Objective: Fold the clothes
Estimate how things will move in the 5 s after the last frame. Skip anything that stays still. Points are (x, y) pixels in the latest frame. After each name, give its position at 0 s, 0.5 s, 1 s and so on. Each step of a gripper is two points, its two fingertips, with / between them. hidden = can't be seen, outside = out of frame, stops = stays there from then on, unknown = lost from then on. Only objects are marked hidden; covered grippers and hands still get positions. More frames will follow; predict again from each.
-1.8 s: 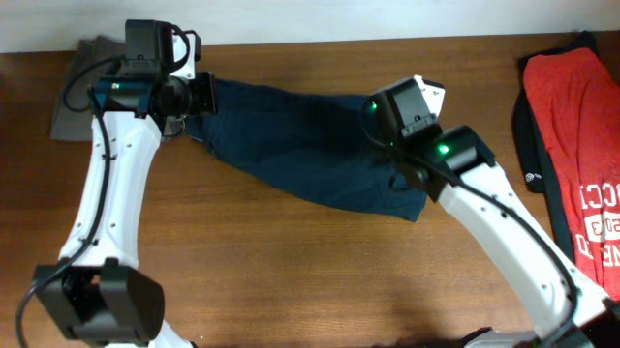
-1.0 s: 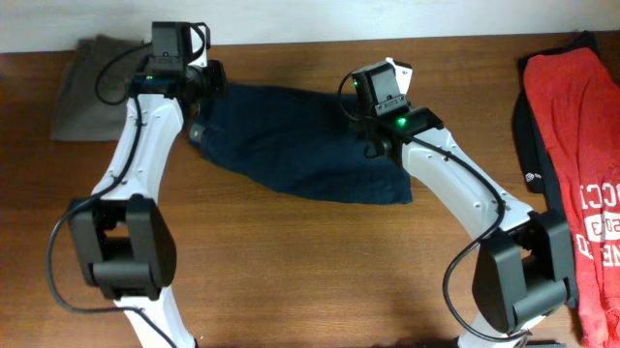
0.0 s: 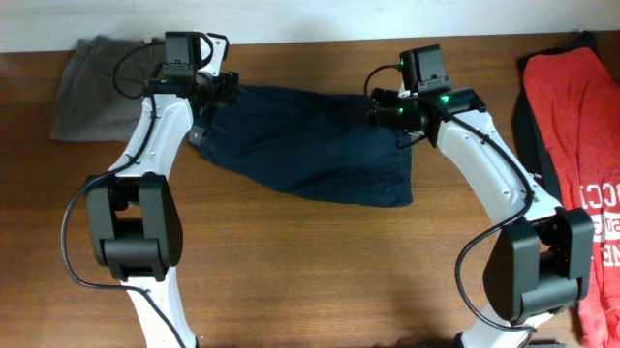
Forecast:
navy blue shorts: (308, 141) (308, 141) (305, 139) (301, 133) (297, 127) stops
robot's left gripper: (204, 79)/(234, 85) (222, 106)/(248, 112) (235, 92)/(235, 92) (231, 75)/(231, 75) (208, 56)/(213, 57) (185, 56)/(228, 59) (190, 93)/(228, 97) (189, 109)/(229, 112) (189, 113)/(230, 115) (191, 104)/(233, 106) (192, 105)/(234, 107)
robot's right gripper: (370, 111)/(408, 119) (362, 131)/(402, 137) (371, 133)/(395, 137) (379, 144)/(380, 144) (374, 172)/(374, 172) (359, 183)/(359, 183) (357, 178)/(358, 178) (385, 180)/(385, 180) (420, 175)/(420, 175) (380, 146)/(380, 146) (369, 165)/(369, 165)

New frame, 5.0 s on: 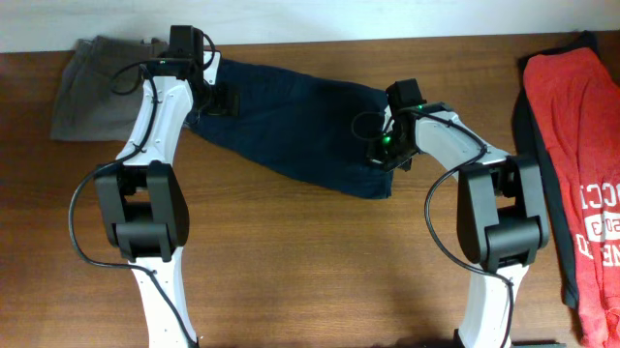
navy blue shorts: (296, 127) (319, 131) (342, 136) (361, 140) (362, 140) (361, 142) (362, 143) (363, 144) (357, 146) (345, 149) (341, 151)
robot's left gripper: (192, 105)/(234, 107) (194, 106)/(235, 107) (227, 105)/(256, 107) (314, 109)/(323, 112) (306, 118)/(307, 118) (275, 102)/(275, 102) (258, 71)/(261, 72) (308, 143)/(308, 143) (295, 157)/(295, 157) (264, 148)/(264, 148) (242, 122)/(248, 122)
robot's right gripper: (369, 165)/(369, 165) (406, 171)/(406, 171) (447, 169)/(447, 169) (436, 137)/(439, 139) (413, 173)/(416, 174) (418, 187)/(419, 187) (427, 157)/(432, 158) (400, 115)/(405, 117) (374, 128)/(374, 128) (397, 125)/(398, 125) (413, 103)/(415, 103)

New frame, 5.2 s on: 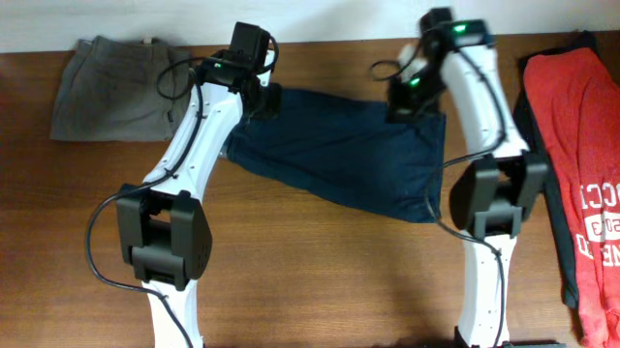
navy blue shorts: (341, 151) (341, 151) (338, 150) (332, 148) (333, 147) (334, 149) (330, 151) (324, 153) (317, 154) stops
robot's left gripper: (259, 104)/(265, 105) (271, 111)/(276, 111) (257, 100)/(264, 101) (226, 89)/(237, 90) (257, 127)/(267, 127) (267, 169)/(269, 169) (246, 170)/(248, 170) (236, 173)/(236, 173) (204, 144)/(221, 143) (189, 108)/(227, 110) (183, 123)/(222, 125)
robot's right gripper: (384, 125)/(384, 125) (344, 184)/(345, 184) (354, 194)/(354, 194) (383, 192)/(383, 192) (357, 164)/(357, 164) (350, 161)/(351, 161) (376, 150)/(376, 150) (390, 154)/(390, 154) (434, 144)/(434, 144) (428, 155)/(443, 158) (388, 171)/(411, 172)

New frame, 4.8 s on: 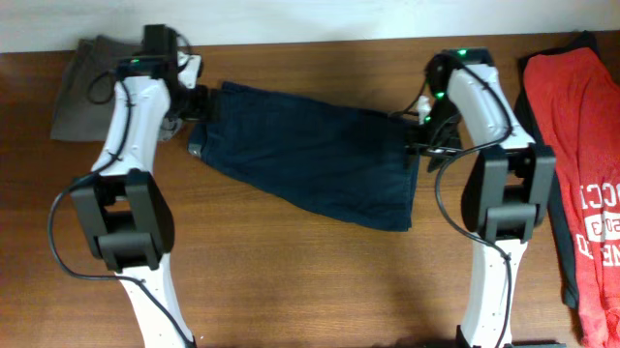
navy blue shorts: (315, 155) (315, 155) (320, 155) (334, 156) (336, 156) (327, 157) (325, 158) (325, 158) (325, 158) (327, 158) (317, 160)
robot's left gripper: (174, 114)/(216, 116) (199, 130)/(234, 132) (215, 146)/(232, 146) (249, 157)/(249, 157) (227, 155)/(264, 145) (222, 162)/(260, 150) (204, 134)/(245, 125) (192, 132)/(223, 128) (213, 148)/(240, 144) (232, 148)/(242, 146) (227, 151)/(228, 151)
robot's right gripper: (404, 169)/(426, 172) (385, 172)/(408, 173) (385, 170)/(407, 171) (384, 167)/(406, 168) (381, 164)/(402, 166) (377, 162)/(398, 164) (376, 160)/(397, 163) (370, 162)/(391, 164) stops

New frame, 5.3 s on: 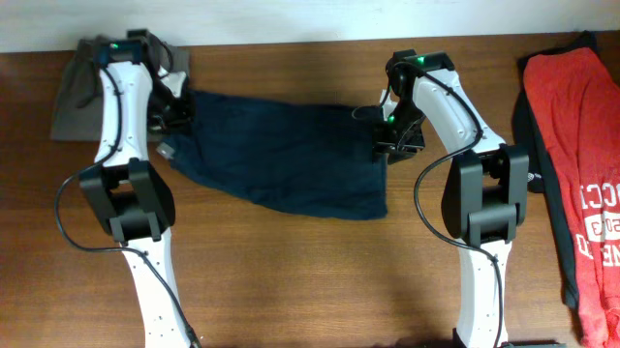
navy blue shorts: (279, 155) (276, 149) (275, 144) (278, 138) (259, 141) (263, 143) (274, 146) (284, 147) (294, 144) (297, 142) (282, 137)
robot's left gripper: (190, 134)/(191, 134) (177, 114)/(179, 113) (201, 112)/(203, 112) (196, 100)/(198, 100) (167, 100)/(168, 100) (171, 98)/(173, 98) (221, 95)/(223, 95) (227, 95)/(229, 95) (238, 93)/(240, 93) (236, 96)/(238, 96) (210, 93)/(212, 93)
robot's right gripper: (372, 161)/(388, 163) (364, 166)/(364, 166) (355, 166)/(355, 166) (348, 178)/(348, 178) (321, 185)/(321, 185) (327, 179)/(327, 179) (325, 180)/(325, 180) (380, 151)/(380, 151) (382, 153)/(382, 153) (383, 159)/(383, 159) (378, 161)/(378, 161)

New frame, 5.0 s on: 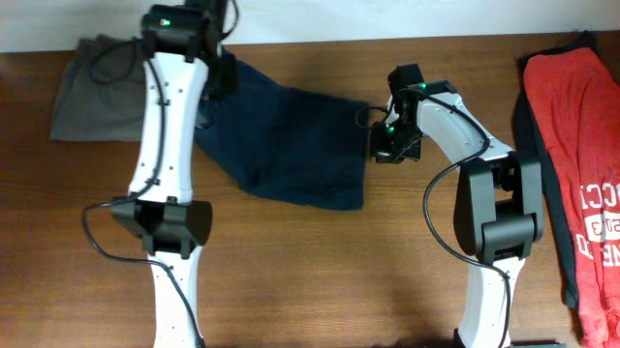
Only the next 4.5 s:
navy blue shorts: (282, 137) (264, 134) (278, 129) (292, 129) (304, 133) (311, 134) stops
robot's left gripper: (210, 93)/(212, 93) (198, 93)/(200, 93) (220, 79)/(225, 78) (259, 75)/(264, 74) (293, 89)/(298, 87) (311, 102)/(316, 101) (312, 108)/(323, 106) (317, 110)/(330, 108) (310, 103)/(347, 101) (291, 109)/(291, 109)
robot's right gripper: (378, 161)/(378, 161) (367, 157)/(367, 157) (348, 161)/(348, 161) (343, 165)/(343, 165) (342, 165)/(342, 165) (357, 166)/(357, 166) (386, 162)/(387, 162) (387, 165)/(387, 165) (398, 167)/(398, 167) (369, 110)/(377, 113)

